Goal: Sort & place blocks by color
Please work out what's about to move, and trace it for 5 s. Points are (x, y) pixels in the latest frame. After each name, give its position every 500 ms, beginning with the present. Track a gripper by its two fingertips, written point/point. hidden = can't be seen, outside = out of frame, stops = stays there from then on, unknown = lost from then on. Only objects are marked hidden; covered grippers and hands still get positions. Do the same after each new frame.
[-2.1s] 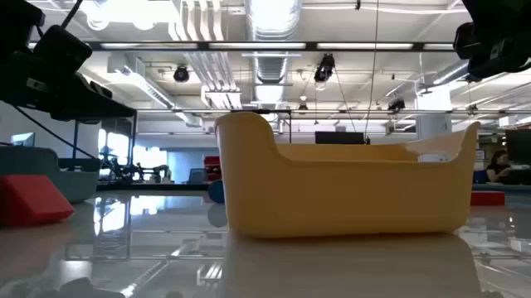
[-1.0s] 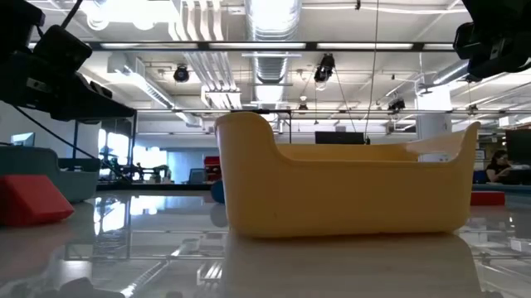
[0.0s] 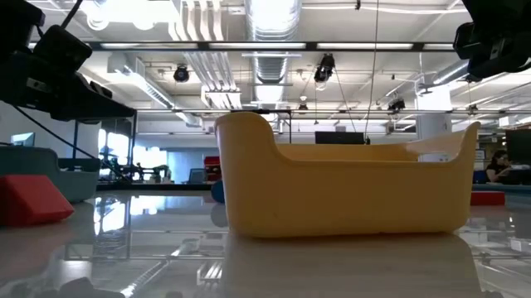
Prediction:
robot's left gripper: (128, 120)/(127, 120) (128, 120)/(127, 120) (138, 85)/(137, 85) (138, 35)/(138, 35) (138, 33)/(138, 33) (137, 25)/(137, 24) outside stops
robot's right gripper: outside/(448, 3) outside/(448, 3) outside/(448, 3) outside outside/(444, 1) (407, 45)/(405, 58) (419, 69)/(422, 79) (385, 41)/(385, 52) (327, 39)/(330, 46) (290, 55)/(294, 61) (268, 71)/(272, 74)

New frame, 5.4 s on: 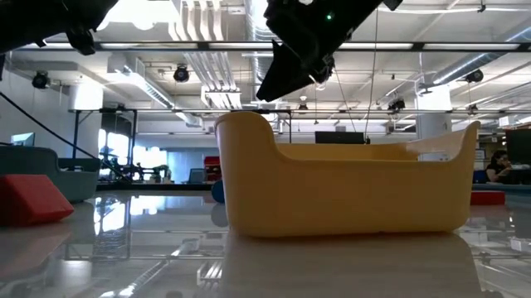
long green block: hidden hidden hidden hidden hidden hidden (307, 68) (314, 100) (321, 132) hidden hidden
robot's left gripper: outside outside outside outside outside outside outside outside outside outside (175, 14)/(175, 14)
robot's right gripper: (262, 99)/(268, 101) (261, 141)/(271, 142) (268, 182)/(278, 178) (268, 178)/(275, 176) (273, 182)/(276, 181) (275, 177)/(276, 176) (284, 77)/(284, 80) (318, 93)/(315, 94) (314, 121)/(309, 123) (329, 102)/(323, 105) (319, 71)/(319, 71)

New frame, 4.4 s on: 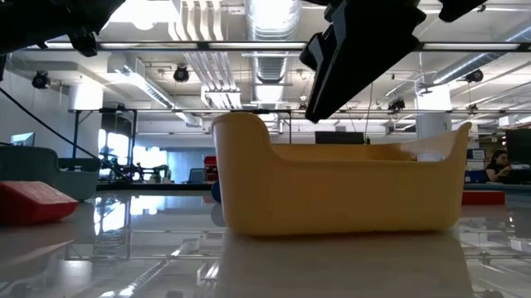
blue cylinder block: (223, 191) (223, 191) (223, 191) (223, 191) (223, 191) (222, 191) (218, 191) (220, 177) (158, 120) (78, 126) hidden
robot's left gripper: outside (164, 1)/(164, 1) (206, 70)/(206, 69) (222, 113)/(222, 113) (220, 164)/(234, 160) (216, 188)/(239, 186) (216, 195)/(230, 194) (222, 184)/(234, 183) (153, 119)/(163, 119) (43, 124)/(58, 127) (13, 150)/(35, 157)
robot's right gripper: (321, 113)/(315, 116) (328, 84)/(327, 84) (322, 20)/(321, 20) (358, 0)/(358, 0) outside outside outside outside outside stops

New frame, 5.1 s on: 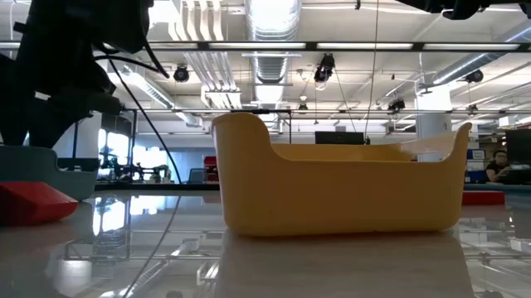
small red cube: hidden hidden hidden hidden hidden hidden hidden hidden hidden (320, 68) (317, 51)
robot's left gripper: (15, 150)/(36, 158) (85, 128)/(98, 130) (168, 69)/(164, 60) (175, 63)/(174, 62) (172, 62)/(172, 62) stops
robot's right gripper: outside outside (359, 18)/(359, 18) (332, 60)/(332, 60) (300, 92)/(300, 92) (292, 130)/(292, 130) (308, 156)/(316, 157) (305, 185)/(318, 184) (317, 174)/(318, 174) (317, 73)/(318, 73) (308, 40)/(309, 40)

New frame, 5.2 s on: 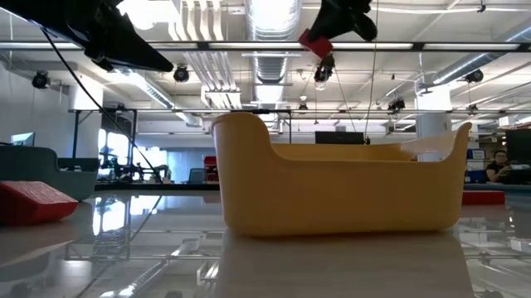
robot's left gripper: (170, 64)/(170, 64) (170, 64)/(170, 64) (170, 64)/(170, 64) (170, 64)/(170, 64) (170, 64)/(170, 64) (181, 35)/(181, 35) (202, 44)/(202, 44) (243, 105)/(243, 105) (256, 159)/(257, 159) (253, 175)/(262, 179) (252, 184)/(258, 187)
robot's right gripper: (312, 41)/(313, 42) (433, 63)/(434, 64) outside outside outside (470, 107)/(466, 111) (375, 78)/(375, 78) (375, 36)/(375, 36) (374, 41)/(374, 41) (373, 45)/(373, 45) (373, 45)/(373, 45)

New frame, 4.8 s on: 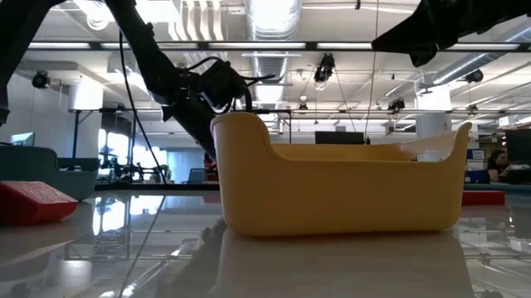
small green block: hidden hidden (265, 110) (262, 54) (259, 24) (269, 24) (288, 27) (298, 24) (301, 22) hidden hidden
robot's left gripper: (251, 182)/(260, 186) (252, 187)/(252, 188) (254, 130)/(255, 130) (255, 40)/(255, 40) (251, 36)/(251, 35) (253, 40)/(253, 39) (278, 41)/(278, 40) (291, 37)/(291, 37) (291, 38)/(291, 36) (260, 54)/(261, 50) (222, 33)/(222, 27)
robot's right gripper: (373, 45)/(373, 45) (371, 55)/(370, 55) (353, 46)/(353, 46) (330, 33)/(330, 33) (322, 25)/(322, 25) (312, 6)/(313, 6) outside/(304, 15) (299, 13)/(301, 27) (299, 15)/(300, 24) (318, 18)/(318, 25) outside

